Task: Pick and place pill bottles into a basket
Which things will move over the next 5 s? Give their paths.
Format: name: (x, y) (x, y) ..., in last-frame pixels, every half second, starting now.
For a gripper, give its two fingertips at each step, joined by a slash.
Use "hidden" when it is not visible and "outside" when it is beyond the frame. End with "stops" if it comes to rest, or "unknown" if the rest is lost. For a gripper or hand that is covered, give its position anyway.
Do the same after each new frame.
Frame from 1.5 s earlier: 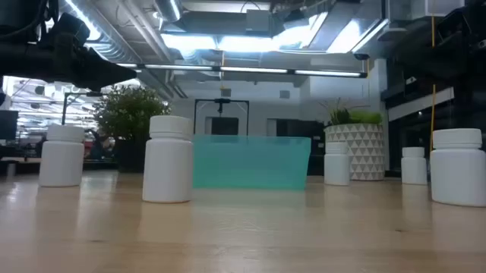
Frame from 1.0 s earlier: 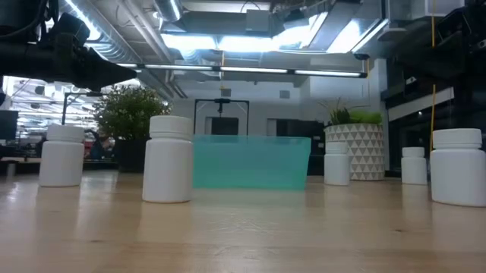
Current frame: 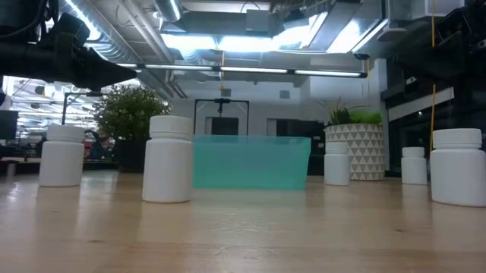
robot's left gripper: (135, 75)/(135, 75) (135, 75)/(135, 75) (135, 75)/(135, 75) (135, 75)/(135, 75) (135, 75)/(135, 75) (135, 75)/(135, 75) (135, 75)/(135, 75) (133, 70)/(133, 70) (133, 71)/(133, 71) (133, 71)/(132, 69) (131, 67)/(130, 65)
robot's right gripper: (398, 61)/(396, 63) (398, 61)/(396, 63) (398, 61)/(396, 63) (398, 61)/(396, 63) (398, 61)/(396, 63) (398, 61)/(396, 63) (398, 61)/(396, 63) (397, 64)/(395, 66) (377, 96)/(377, 97) (373, 82)/(373, 82) (403, 93)/(403, 93)

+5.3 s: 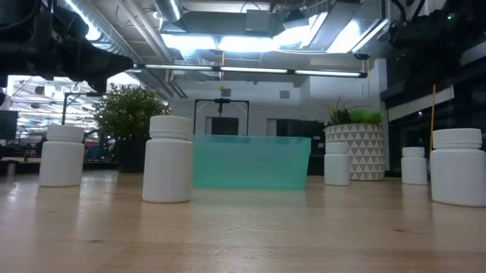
white pill bottle: (414, 165) (414, 165) (414, 165) (414, 165) (414, 165) (414, 165) (414, 165) (414, 165) (413, 166) (404, 162) (375, 141)
robot's right gripper: (404, 103)/(404, 103) (405, 105)/(409, 107) (401, 105)/(414, 108) (395, 113)/(416, 115) (398, 131)/(422, 130) (397, 140)/(421, 138) (401, 155)/(427, 155) (394, 157)/(420, 156) (398, 157)/(417, 156) (396, 157)/(411, 157) (363, 131)/(374, 133)

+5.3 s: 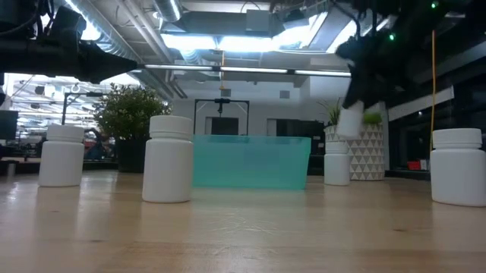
white pill bottle: (351, 119) (328, 90) (310, 81) (296, 86) (281, 90) (273, 121) (271, 140) (272, 153) (272, 160) (272, 162) (271, 165)
robot's right gripper: (343, 106)/(352, 110) (324, 71)/(331, 77) (302, 66)/(307, 72) (286, 85)/(288, 88) (282, 78)/(283, 82) (273, 110)/(274, 112) (266, 137)/(267, 137) (266, 143)/(267, 143) (268, 145)/(268, 145) (266, 144)/(267, 144) (261, 129)/(263, 130)

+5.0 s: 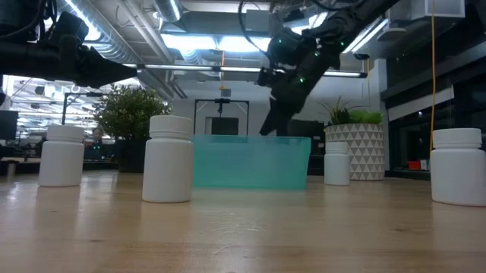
robot's right gripper: (261, 129)/(263, 130) (252, 99)/(253, 100) (242, 95)/(242, 95) (272, 77)/(272, 77) (292, 75)/(292, 75) (292, 75)/(292, 75) (292, 75)/(292, 75) (292, 71)/(292, 72) stops

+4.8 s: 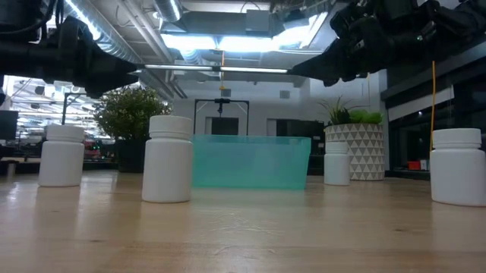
robot's left gripper: (137, 79)/(135, 69) (141, 84)/(140, 74) (162, 87)/(159, 79) (167, 93)/(161, 89) (169, 92)/(163, 92) (169, 93)/(165, 90) (177, 123)/(172, 125) (182, 137)/(179, 138) (184, 144)/(181, 145) (187, 145)/(184, 147) (186, 146)/(184, 147)
robot's right gripper: (293, 69)/(293, 70) (292, 72)/(292, 72) (292, 76)/(292, 76) (293, 80)/(293, 80) stops

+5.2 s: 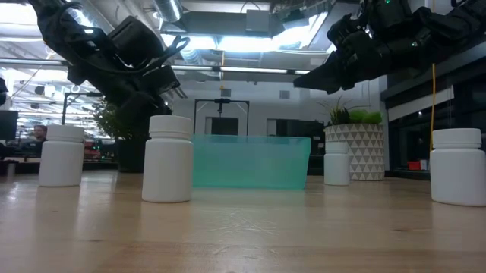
white pill bottle: hidden (173, 125) (197, 110) (219, 132) (222, 146) (225, 158) (227, 161) stops
robot's left gripper: (186, 145)/(184, 146) (179, 109)/(178, 109) (204, 90)/(204, 89) (225, 118)/(225, 118) (229, 127)/(229, 128) (237, 146)/(238, 148) (234, 145)/(236, 147) (234, 145)/(236, 147) (236, 142)/(238, 144) (232, 96)/(232, 97) (202, 70)/(198, 68)
robot's right gripper: (294, 82)/(294, 82) (294, 82)/(294, 83) (294, 82)/(294, 82) (294, 82)/(294, 82) (294, 82)/(293, 82) (296, 89)/(296, 90) (296, 90)/(296, 90) (296, 92)/(296, 93) (296, 93)/(296, 93) (296, 93)/(296, 93) (295, 87)/(295, 87)

